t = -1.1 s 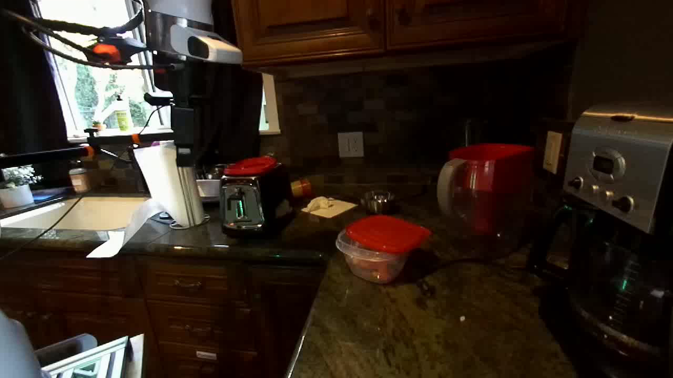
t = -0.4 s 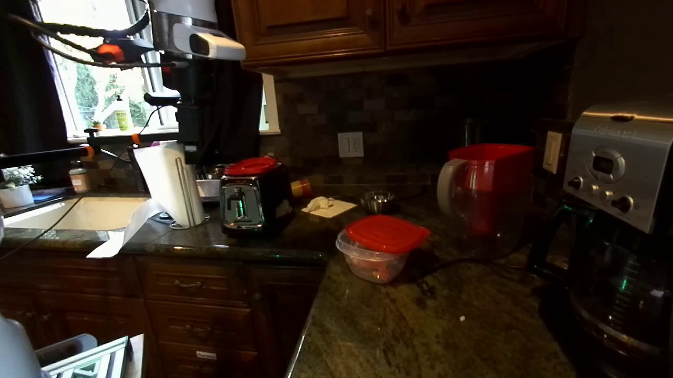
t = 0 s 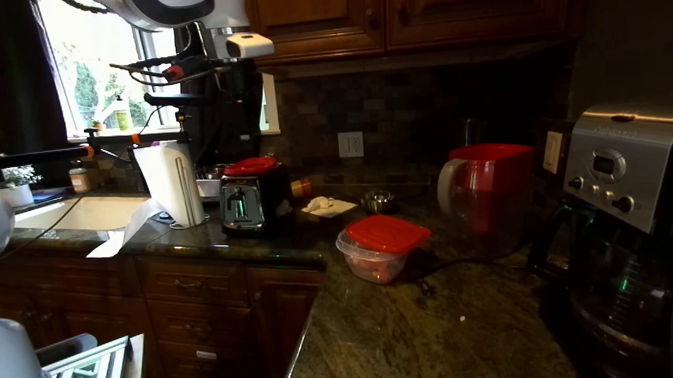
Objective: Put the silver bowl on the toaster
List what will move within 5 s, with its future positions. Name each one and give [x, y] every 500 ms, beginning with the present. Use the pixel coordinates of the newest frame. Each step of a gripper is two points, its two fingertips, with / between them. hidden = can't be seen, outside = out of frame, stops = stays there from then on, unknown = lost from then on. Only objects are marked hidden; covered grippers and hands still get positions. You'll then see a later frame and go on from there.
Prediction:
silver bowl: [377, 202] [377, 202] [377, 202] [377, 202] [377, 202] [377, 202] [377, 202] [377, 202] [379, 197] [379, 181] [360, 165]
gripper: [252, 150]/[257, 136] [293, 153]/[301, 141] [305, 155]/[318, 139] [325, 175]/[334, 160] [334, 183]/[344, 169] [349, 197]/[359, 182] [361, 205]/[370, 193] [368, 209]/[372, 205] [373, 202]/[373, 201] [373, 186]/[374, 185] [352, 171]/[352, 170]

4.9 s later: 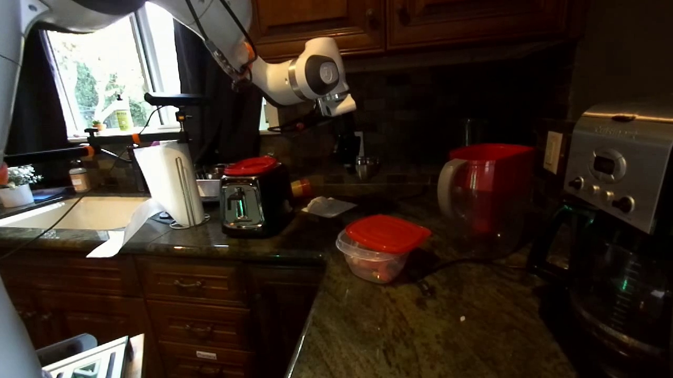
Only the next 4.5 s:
silver bowl: [363, 167] [338, 149] [320, 142] [293, 132] [271, 129] [252, 130] [240, 135] [244, 143] [247, 152] [249, 158]
gripper: [355, 173]/[355, 173] [328, 154]/[329, 154] [315, 150]/[316, 149] [289, 135]/[289, 135] [267, 136]/[267, 136] [252, 134]/[252, 134] [247, 138]/[247, 138] [247, 151]/[247, 151] [252, 156]/[251, 155] [257, 158]/[255, 154]

